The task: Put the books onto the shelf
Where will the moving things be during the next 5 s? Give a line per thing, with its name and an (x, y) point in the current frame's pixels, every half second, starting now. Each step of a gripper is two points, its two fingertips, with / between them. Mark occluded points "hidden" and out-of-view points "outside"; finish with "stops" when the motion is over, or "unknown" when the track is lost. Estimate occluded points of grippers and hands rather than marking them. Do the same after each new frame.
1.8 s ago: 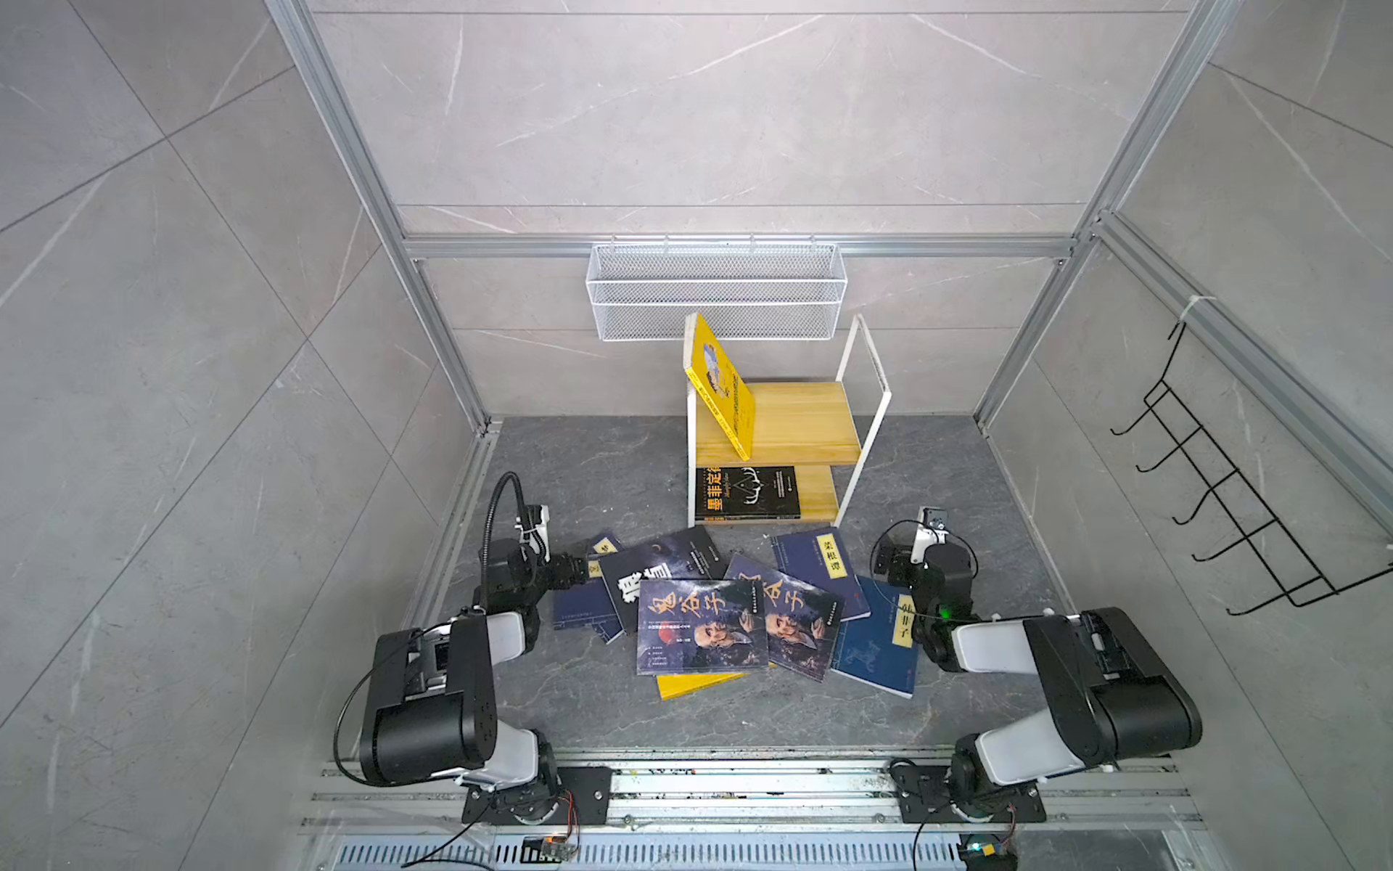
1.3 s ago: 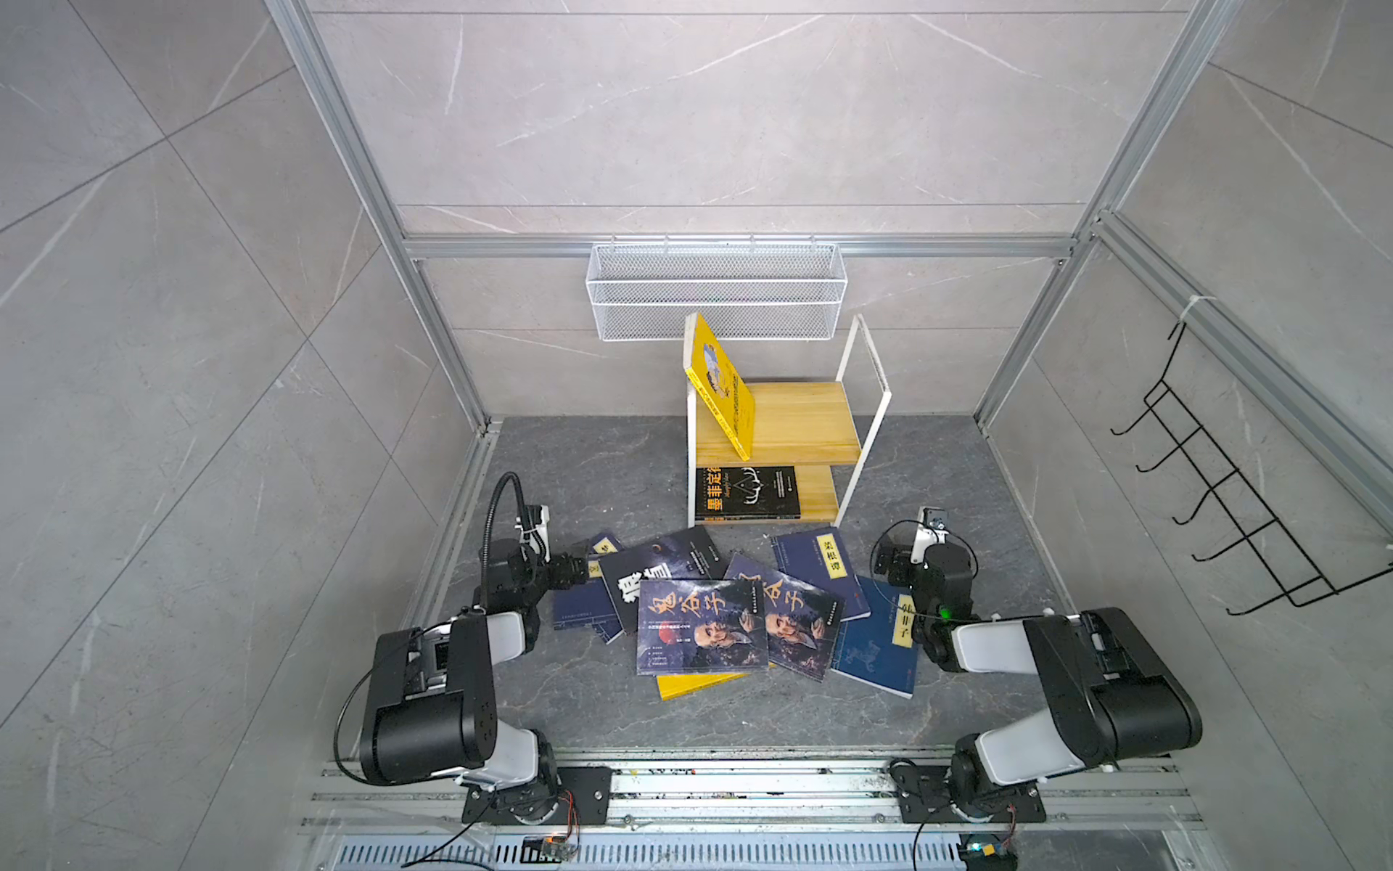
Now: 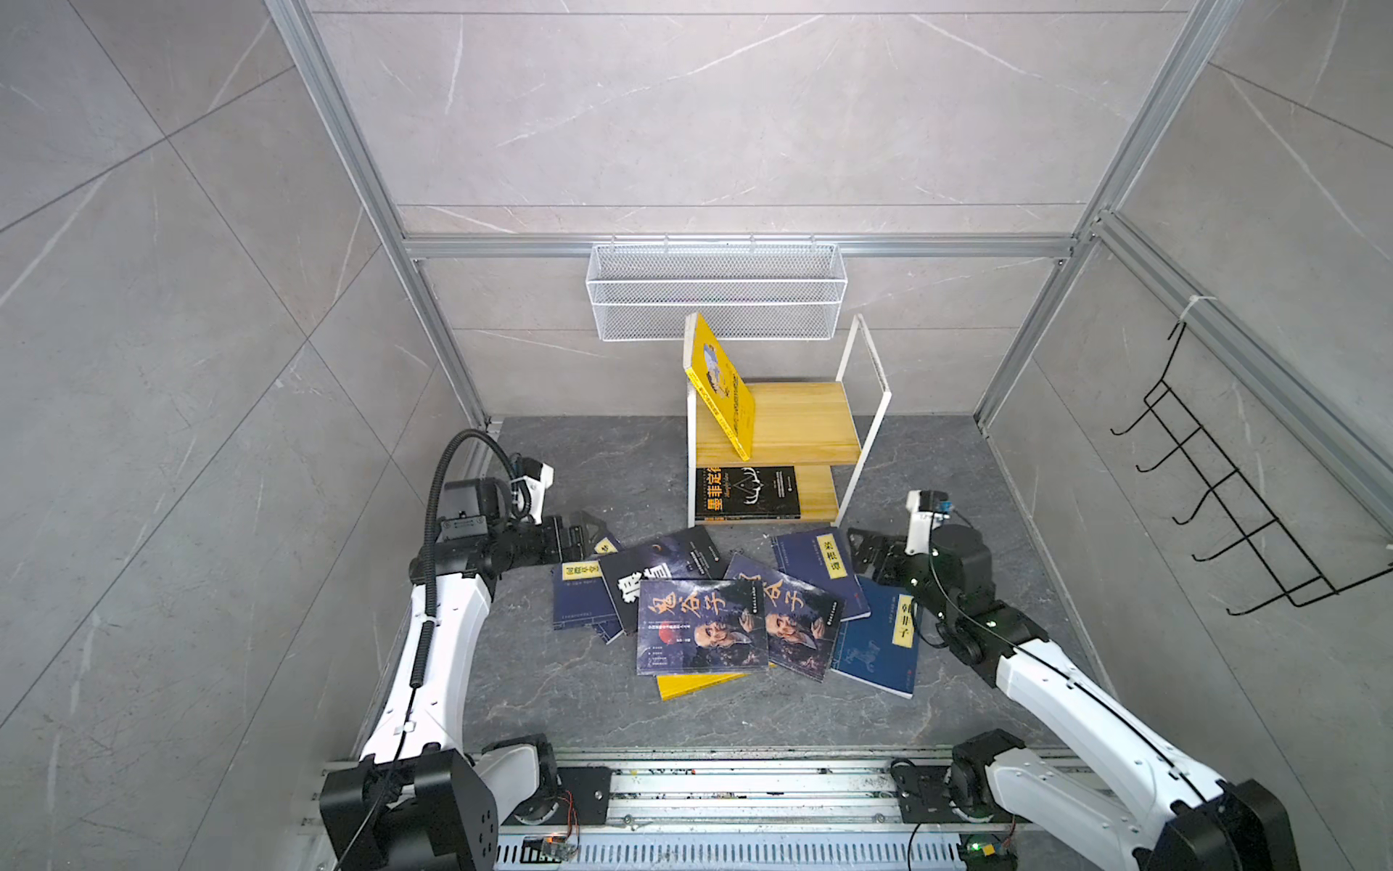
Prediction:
purple portrait-cover book: (701, 625) (701, 625) (701, 625) (699, 629) (696, 627) (692, 623) (699, 603) (689, 566) (682, 550) (675, 552) (667, 556)
robot's left gripper: (558, 530)/(604, 524) (598, 576)/(634, 569) (630, 603)/(651, 596) (644, 608)/(648, 606) (646, 606)/(647, 606) (646, 605)/(647, 604) (620, 591)/(644, 579) (611, 566)/(629, 542) (624, 545)/(629, 533) stops
robot's right gripper: (852, 530)/(899, 537) (756, 610)/(791, 611) (738, 620)/(769, 623) (729, 617)/(756, 622) (729, 615)/(750, 622) (730, 614)/(740, 618) (736, 600)/(739, 602) (736, 560)/(738, 562) (732, 544)/(733, 547) (727, 545)/(728, 548) (743, 549)/(750, 553)

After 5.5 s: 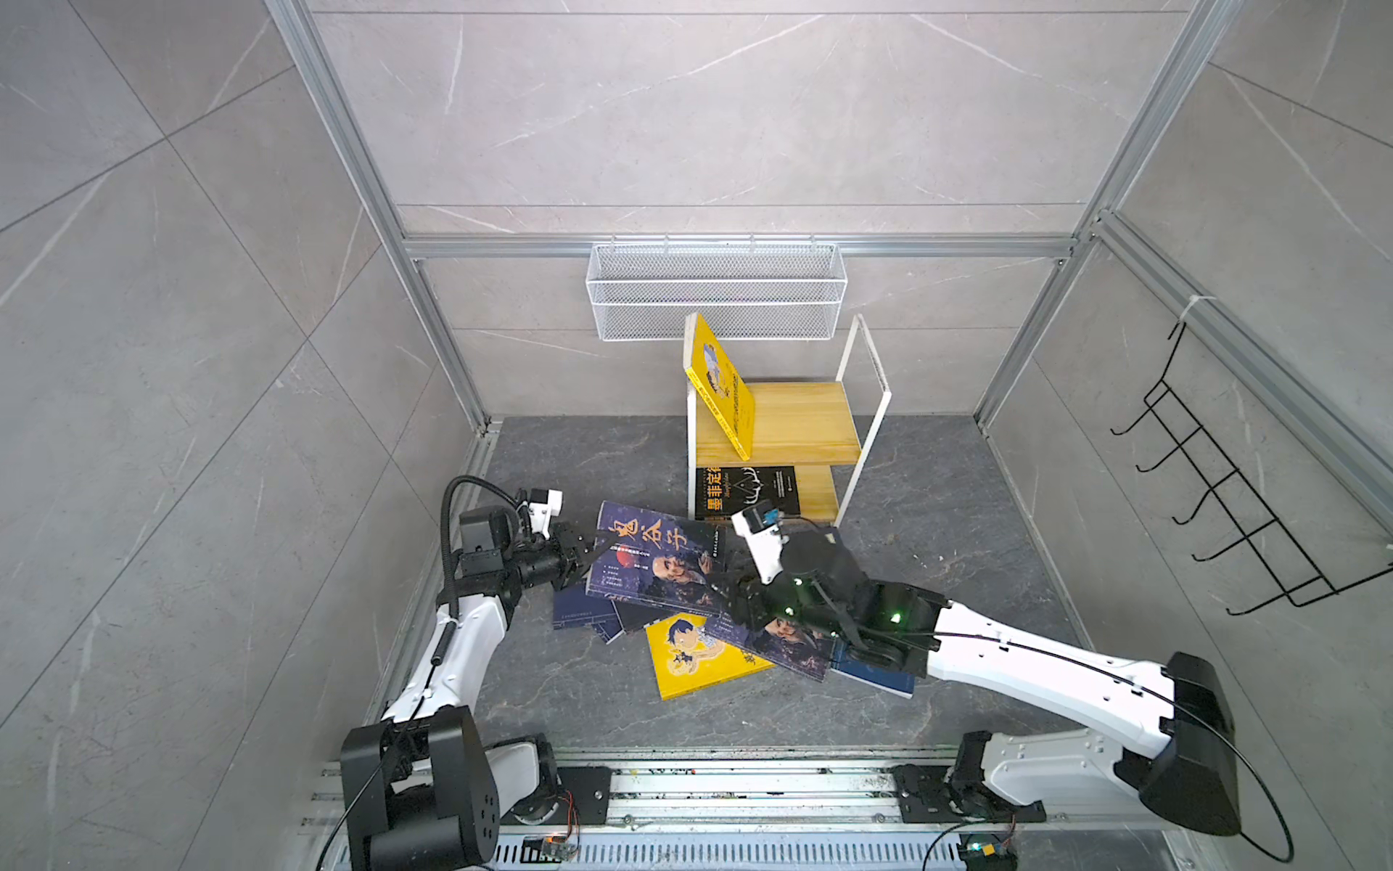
purple portrait-cover book: (659, 560) (657, 562) (657, 562) (655, 560) (666, 557) (700, 538) (769, 477) (805, 411) (777, 383) (761, 383) (741, 382)
robot's left gripper: (614, 541)/(616, 537) (614, 544)/(616, 540) (614, 542)/(616, 538) (612, 541)/(614, 537) (607, 546)/(615, 530) (587, 556)/(609, 527) (576, 561)/(603, 532) stops
robot's right gripper: (709, 579)/(736, 564) (652, 618)/(679, 585) (643, 611)/(666, 580) (651, 597)/(654, 591) (669, 588)/(674, 582) (728, 574)/(734, 568) (802, 520)/(810, 516) (831, 432)/(840, 432) (779, 406)/(786, 406) (759, 407)/(766, 407) (736, 407)/(743, 406)

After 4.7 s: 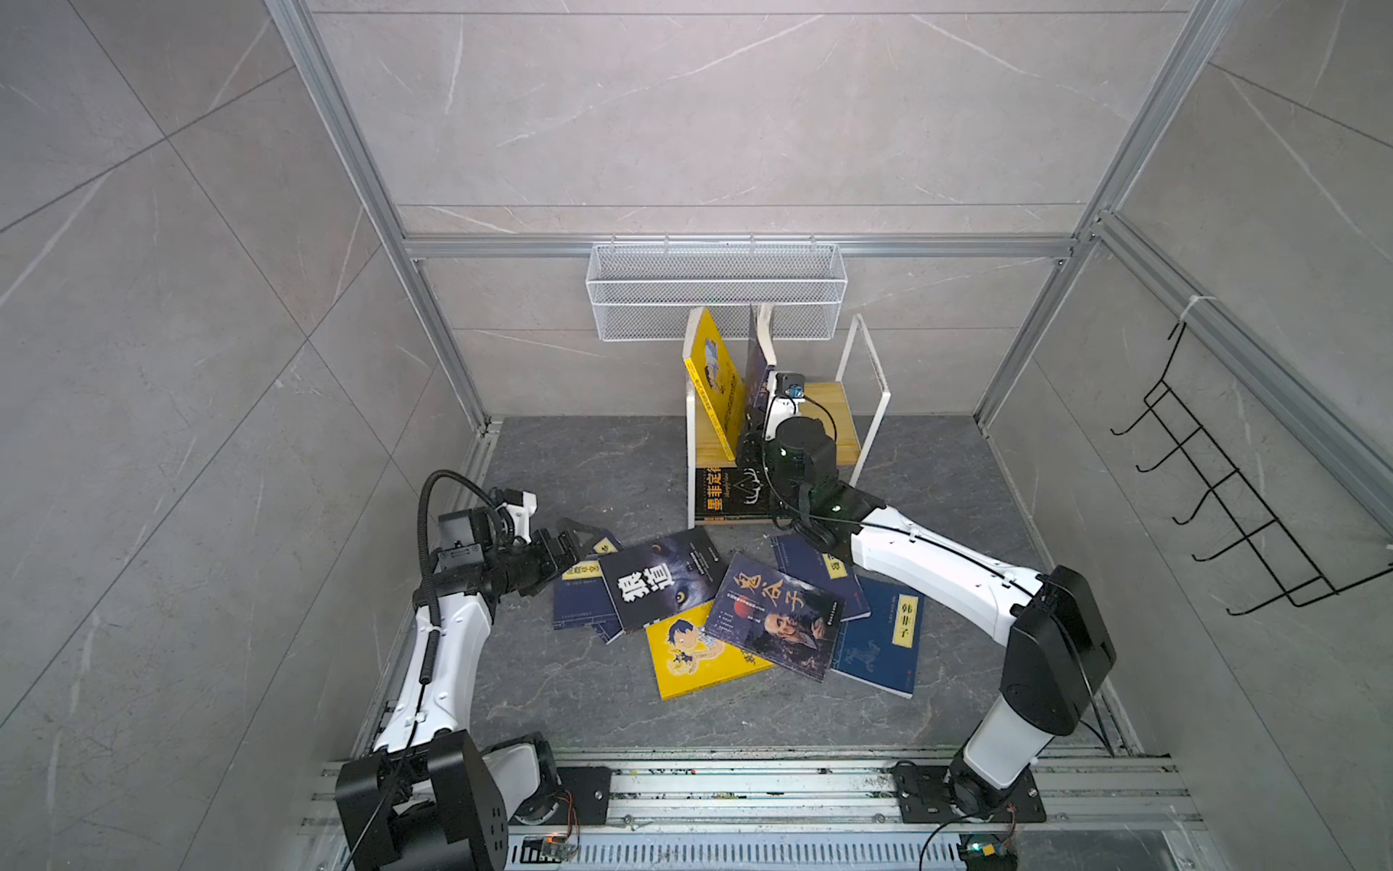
purple portrait-cover book: (755, 383) (731, 381) (716, 379) stops
robot's right gripper: (748, 409)/(755, 409) (724, 405)/(731, 403) (710, 406)/(716, 403) (702, 423)/(715, 415) (717, 456)/(730, 445) (757, 401)/(760, 400) (729, 399)/(731, 398) (724, 393)/(726, 393) (717, 387)/(719, 386) (714, 375)/(718, 374) (711, 365)/(716, 363)

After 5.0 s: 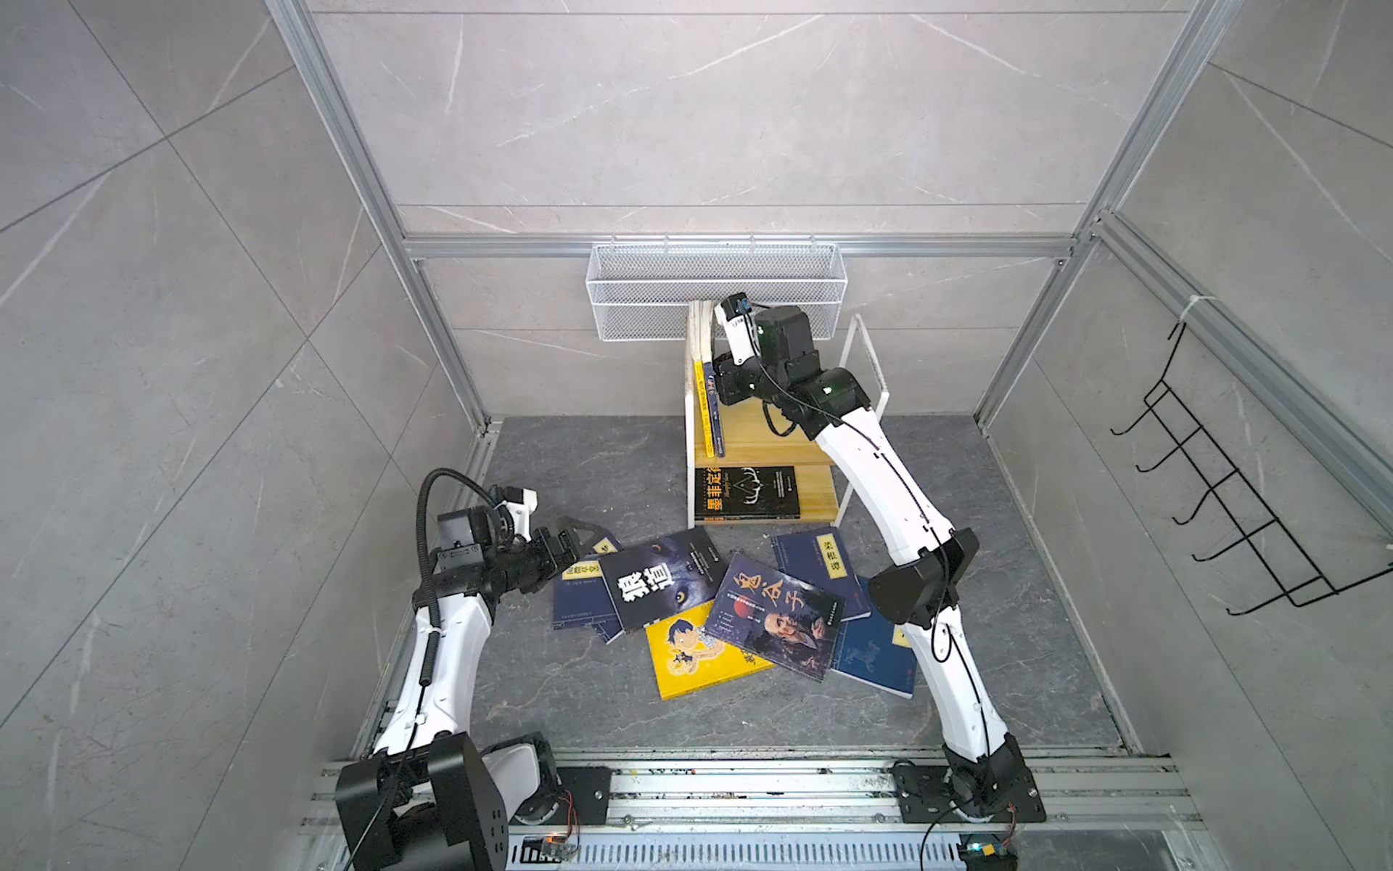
robot's left gripper: (569, 555)/(600, 531) (569, 555)/(600, 531) (569, 556)/(600, 532) (569, 556)/(600, 532) (569, 556)/(600, 532) (568, 562)/(599, 536) (602, 594)/(630, 567) (666, 576)/(702, 570) (699, 594)/(734, 590) (719, 601)/(733, 599) (721, 600)/(726, 599)
robot's right gripper: (711, 365)/(716, 363) (709, 350)/(714, 348) (704, 341)/(708, 339) (730, 387)/(738, 382) (764, 376)/(773, 371) (765, 417)/(782, 410) (783, 543)/(814, 534) (816, 620)/(846, 627) (819, 637)/(846, 648) (805, 637)/(830, 649) (808, 630)/(830, 642)

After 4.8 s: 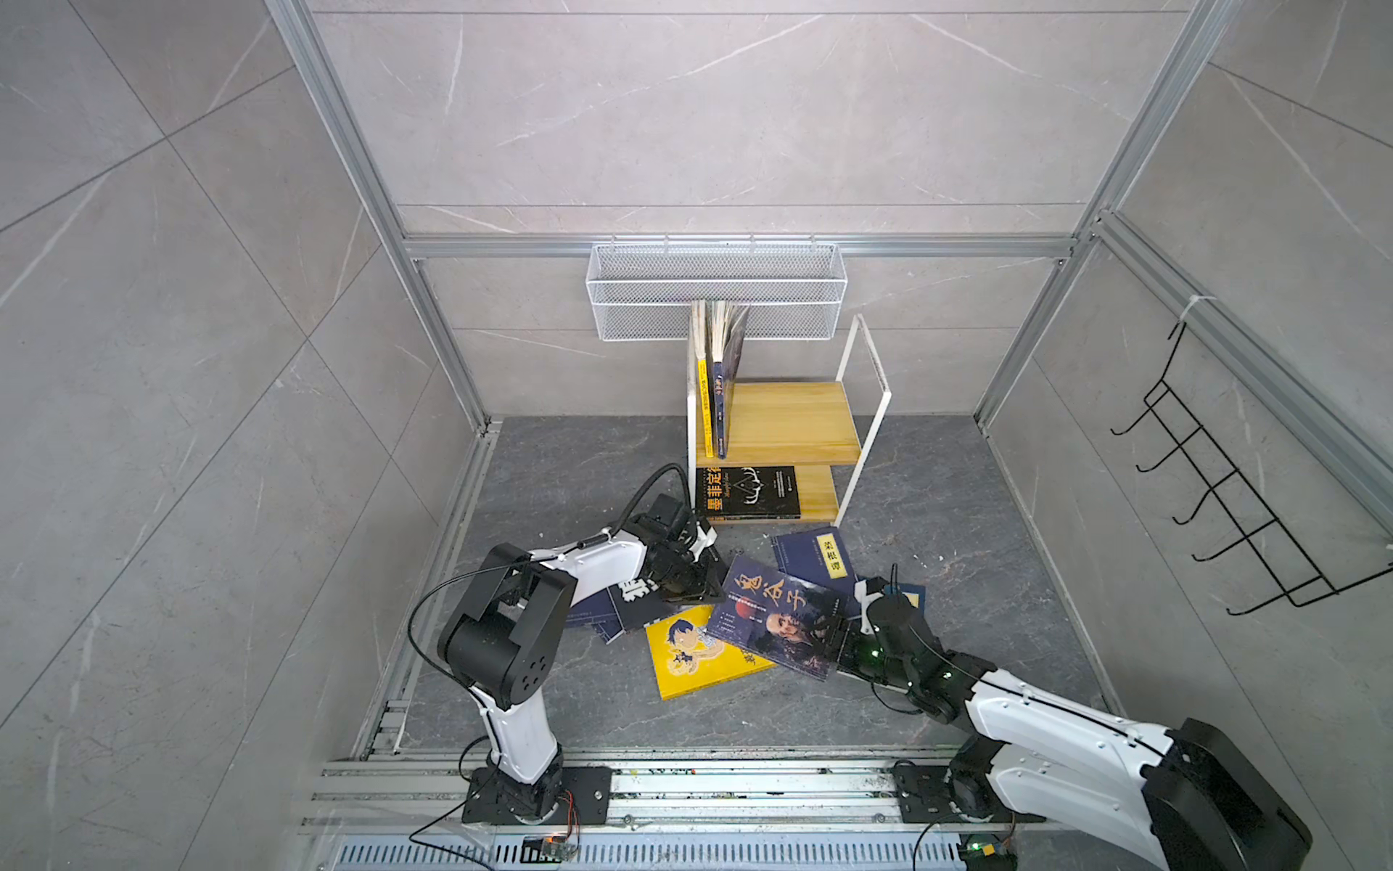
purple portrait-cover book: (775, 614) (776, 611) (777, 598) (764, 574) (739, 561) (724, 552) (696, 541) (681, 537) (681, 538) (680, 546) (709, 524)
robot's left gripper: (720, 601)/(727, 600) (722, 599)/(725, 599) (722, 603)/(730, 602) (684, 555)/(712, 549) (674, 547)/(694, 534) (680, 535)/(681, 533) (644, 522)/(647, 519) (636, 524)/(638, 521) (636, 526)/(638, 523) (634, 524)/(637, 521) (603, 523)/(621, 504)
robot's right gripper: (806, 633)/(829, 645) (811, 627)/(828, 637) (814, 618)/(818, 620) (812, 583)/(816, 584) (779, 567)/(782, 568) (775, 562)/(779, 563) (790, 574)/(810, 572) (715, 608)/(741, 580) (675, 606)/(693, 572) (673, 572)/(678, 561) (714, 585)/(718, 579)

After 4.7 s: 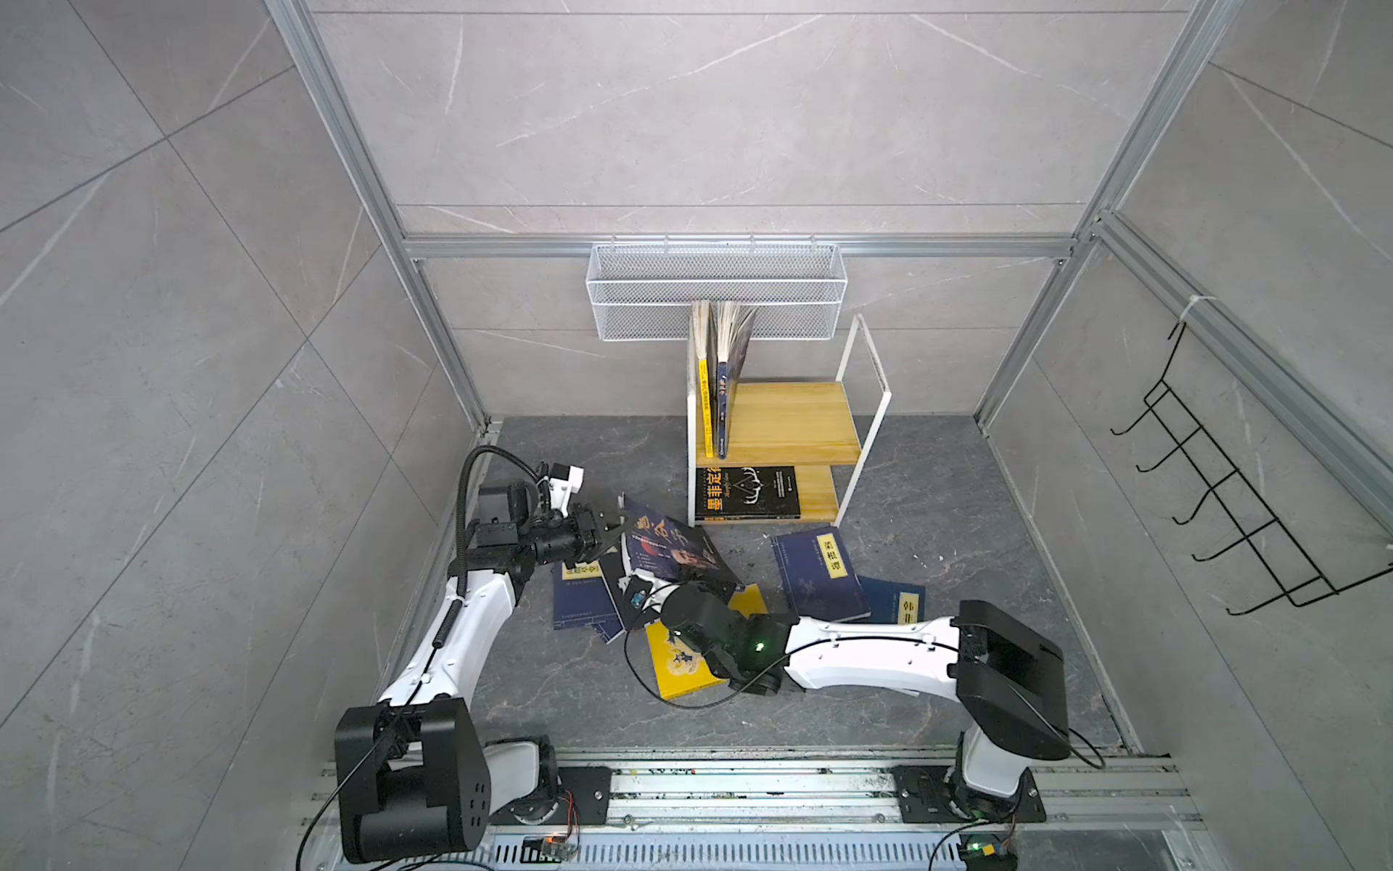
purple portrait-cover book: (679, 553) (735, 498) (791, 443) (786, 400) (757, 380) (737, 376) stops
robot's left gripper: (629, 529)/(638, 517) (577, 524)/(608, 503) (550, 530)/(595, 517) stops
robot's right gripper: (681, 572)/(683, 566) (736, 579)/(741, 573) (811, 498)/(818, 495) (791, 412)/(799, 412) (755, 402)/(762, 401) (735, 398)/(742, 397) (722, 398)/(735, 393) (720, 426)/(741, 415) (724, 441)/(772, 415) (698, 410)/(753, 379) (781, 351)/(816, 347)

